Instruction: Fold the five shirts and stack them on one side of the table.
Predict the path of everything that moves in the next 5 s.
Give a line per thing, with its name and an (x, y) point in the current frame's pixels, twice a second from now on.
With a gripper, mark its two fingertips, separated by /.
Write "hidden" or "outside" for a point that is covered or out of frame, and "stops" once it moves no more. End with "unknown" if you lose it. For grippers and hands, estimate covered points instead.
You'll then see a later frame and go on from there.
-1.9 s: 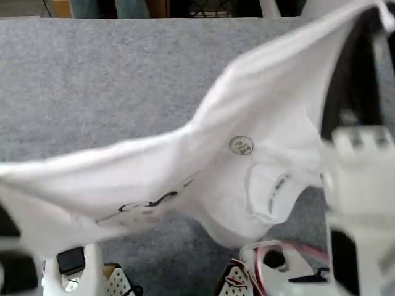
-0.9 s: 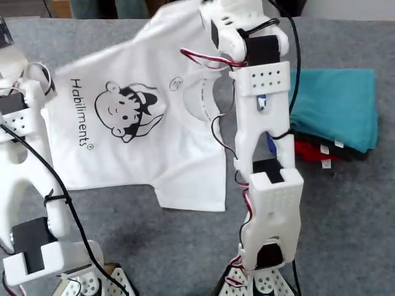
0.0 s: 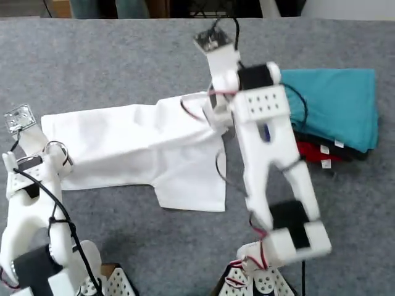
white printed T-shirt: (143, 149) (143, 149) (142, 150) (141, 150) (139, 151) (139, 151) (140, 156) (141, 158) (141, 156) (139, 154) (137, 154)
left gripper: (70, 171)/(66, 173) (72, 173)/(68, 175) (71, 175)/(65, 177) (57, 173)/(48, 176) (33, 167)/(22, 173) (67, 131)/(57, 139) (67, 134)/(61, 137) (67, 134)/(63, 137) (60, 134)/(56, 137) (44, 130)/(39, 134) (28, 136)/(23, 141)
right gripper: (219, 128)/(224, 126) (220, 179)/(225, 176) (221, 190)/(228, 188) (210, 185)/(220, 181) (190, 168)/(205, 162) (167, 171)/(178, 164) (166, 179)/(178, 172) (183, 145)/(193, 141) (204, 117)/(210, 115) (199, 106)/(211, 105) (187, 147)/(203, 142)

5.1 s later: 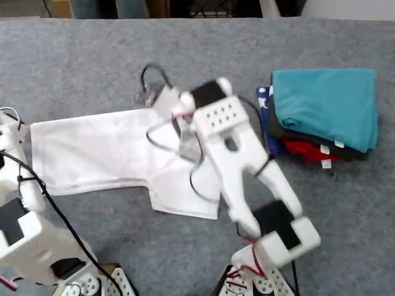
white printed T-shirt: (136, 154) (136, 155) (135, 154) (129, 151) (124, 148) stops
left gripper: (25, 138)/(20, 142) (25, 139)/(20, 143) (25, 139)/(20, 144) (25, 140)/(20, 144) (26, 141)/(21, 145) (26, 141)/(21, 145) (26, 141)/(21, 145) (26, 141)/(21, 145) (26, 141)/(21, 145) (26, 141)/(21, 145) (24, 120)/(15, 135)
right gripper: (185, 158)/(202, 152) (180, 201)/(197, 193) (178, 207)/(187, 201) (172, 167)/(177, 165) (170, 141)/(177, 138) (167, 132)/(178, 127) (162, 139)/(174, 133) (158, 148)/(169, 142) (163, 142)/(174, 136) (176, 150)/(186, 144) (177, 128)/(189, 122)

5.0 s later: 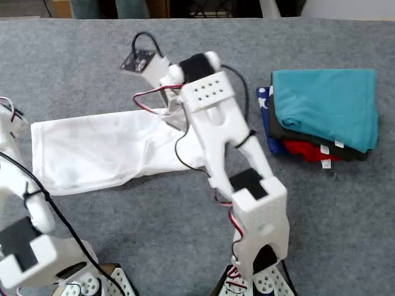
white printed T-shirt: (123, 147) (123, 147) (125, 149) (118, 148) (112, 148) (106, 148) (111, 147) (115, 147) (120, 146) (122, 145) (119, 145)
left gripper: (24, 120)/(15, 135) (57, 161)/(32, 168) (44, 165)/(40, 168) (63, 155)/(59, 157) (82, 145)/(78, 146) (101, 134)/(97, 136) (126, 132)/(121, 133) (151, 131)/(146, 130) (116, 126)/(106, 128) (83, 127)/(73, 131) (75, 134)/(71, 137)
right gripper: (177, 128)/(189, 122) (186, 146)/(199, 139) (190, 146)/(203, 139) (222, 134)/(235, 130) (253, 123)/(266, 120) (285, 112)/(297, 110) (286, 112)/(299, 111) (287, 113)/(300, 112) (235, 123)/(249, 119) (178, 143)/(192, 136) (154, 150)/(166, 144)

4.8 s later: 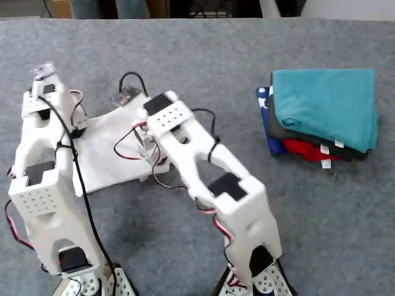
white printed T-shirt: (121, 145) (115, 144) (113, 145) (112, 145) (110, 146) (110, 146) (110, 147) (109, 147) (123, 135) (157, 116) (233, 95)
left gripper: (78, 134)/(73, 137) (71, 134)/(67, 136) (66, 130)/(59, 135) (61, 126)/(51, 132) (57, 121)/(43, 130) (47, 128)/(35, 136) (37, 135)/(27, 142) (31, 139)/(22, 146) stops
right gripper: (151, 161)/(164, 154) (157, 135)/(169, 128) (151, 127)/(163, 121) (142, 124)/(154, 117) (132, 121)/(146, 114) (126, 135)/(140, 135) (119, 149)/(134, 156) (118, 157)/(127, 164) (140, 135)/(145, 137) (182, 100)/(187, 102) (254, 79)/(259, 80)

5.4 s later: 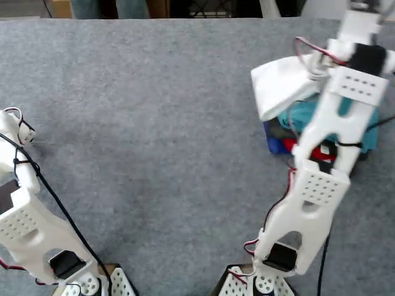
white printed T-shirt: (295, 84) (307, 87) (320, 89) (325, 91) (326, 93) stops
left gripper: (31, 139)/(22, 146) (31, 139)/(22, 146) (31, 139)/(22, 146) (31, 139)/(22, 146) (31, 139)/(22, 146) (31, 139)/(22, 146) (53, 136)/(42, 144) (85, 163)/(76, 168) (99, 191)/(90, 193) (100, 205)/(93, 206) (102, 220)/(96, 220)
right gripper: (314, 73)/(319, 75) (334, 80)/(339, 83) (354, 87)/(359, 90) (357, 97)/(363, 101) (348, 110)/(356, 114) (354, 93)/(365, 98) (366, 103)/(378, 108) (316, 156)/(326, 157) (272, 187)/(282, 187) (260, 199)/(269, 199) (248, 212)/(256, 212)

